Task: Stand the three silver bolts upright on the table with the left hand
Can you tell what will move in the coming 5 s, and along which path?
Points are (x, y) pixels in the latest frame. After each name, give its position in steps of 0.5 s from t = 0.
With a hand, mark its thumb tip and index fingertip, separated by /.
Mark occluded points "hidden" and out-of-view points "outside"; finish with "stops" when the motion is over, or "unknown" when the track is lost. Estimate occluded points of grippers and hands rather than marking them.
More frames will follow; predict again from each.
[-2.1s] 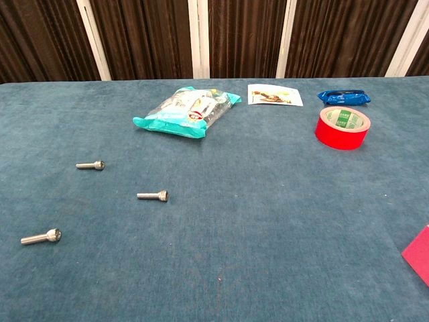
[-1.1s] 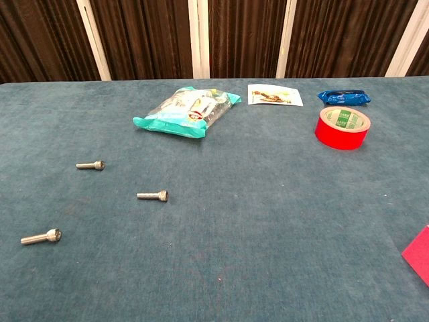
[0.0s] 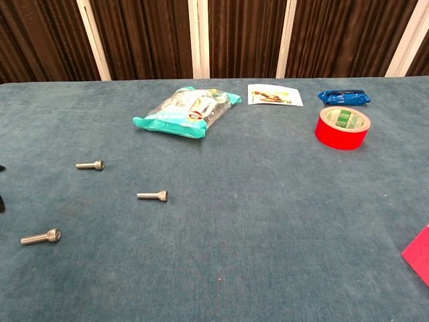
silver bolt: (42, 237) (42, 237) (42, 237) (42, 237) (42, 237) (42, 236) (44, 236) (43, 234) (35, 225) (16, 208) (14, 217)
left robot hand: (0, 241)/(2, 211) (10, 249)/(24, 223) (20, 238)/(29, 223) (27, 247)/(36, 231) (27, 247)/(34, 233) (27, 244)/(33, 233) (29, 243)/(34, 233) (30, 242)/(35, 230) (19, 227)/(25, 217) (0, 210)/(5, 199) (3, 217)/(6, 207)

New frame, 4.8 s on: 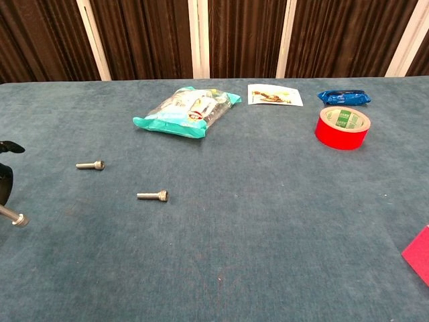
silver bolt: (10, 214) (20, 221) (22, 222) stops
left robot hand: (0, 215)/(1, 205) (7, 219)/(13, 210) (9, 220)/(16, 211) (9, 222)/(17, 211) (2, 222)/(17, 199) (0, 169)/(13, 140) (16, 148)/(31, 121) (44, 155)/(61, 129) (70, 167)/(85, 146) (74, 168)/(85, 154) (77, 169)/(83, 160)

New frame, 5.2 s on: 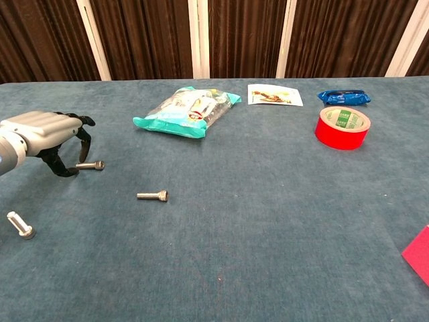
silver bolt: (91, 165) (90, 166) (90, 166) (88, 162) (80, 153) (69, 144) (65, 146) (68, 148) (71, 152) stops
left robot hand: (77, 170)/(82, 162) (79, 172)/(84, 162) (79, 171)/(84, 162) (77, 163)/(82, 156) (69, 151)/(74, 144) (57, 141)/(64, 135) (54, 143)/(62, 136) (58, 146)/(66, 138) (62, 149)/(70, 142) (65, 151)/(84, 139) (74, 144)/(97, 123)

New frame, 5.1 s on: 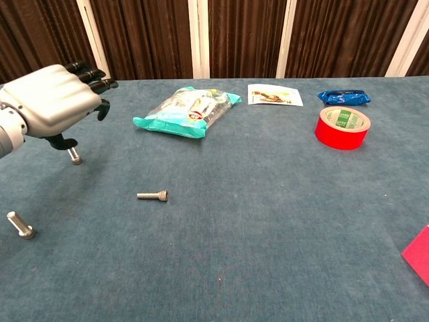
silver bolt: (153, 196) (153, 196) (153, 196) (153, 196) (153, 196) (153, 196) (153, 196) (151, 196) (146, 186) (141, 175) (140, 174)
left robot hand: (76, 143)/(100, 119) (106, 171)/(120, 146) (123, 193)/(136, 170) (132, 201)/(143, 180) (138, 204)/(147, 187) (138, 201)/(144, 189) (141, 202)/(147, 192) (140, 200)/(144, 191) (134, 185)/(139, 177) (130, 173)/(137, 166) (130, 172)/(137, 165)

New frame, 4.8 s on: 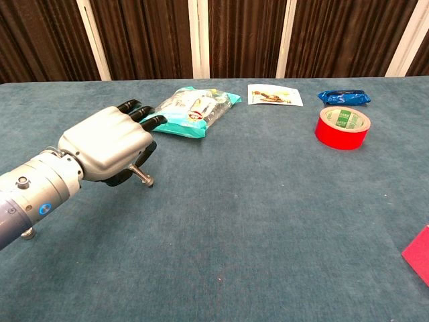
left robot hand: (131, 172)/(137, 166) (130, 170)/(137, 164) (134, 168)/(141, 161) (136, 167)/(143, 160) (136, 168)/(143, 160) (138, 167)/(150, 152) (131, 139)/(153, 106) (107, 103)/(131, 62) outside outside outside

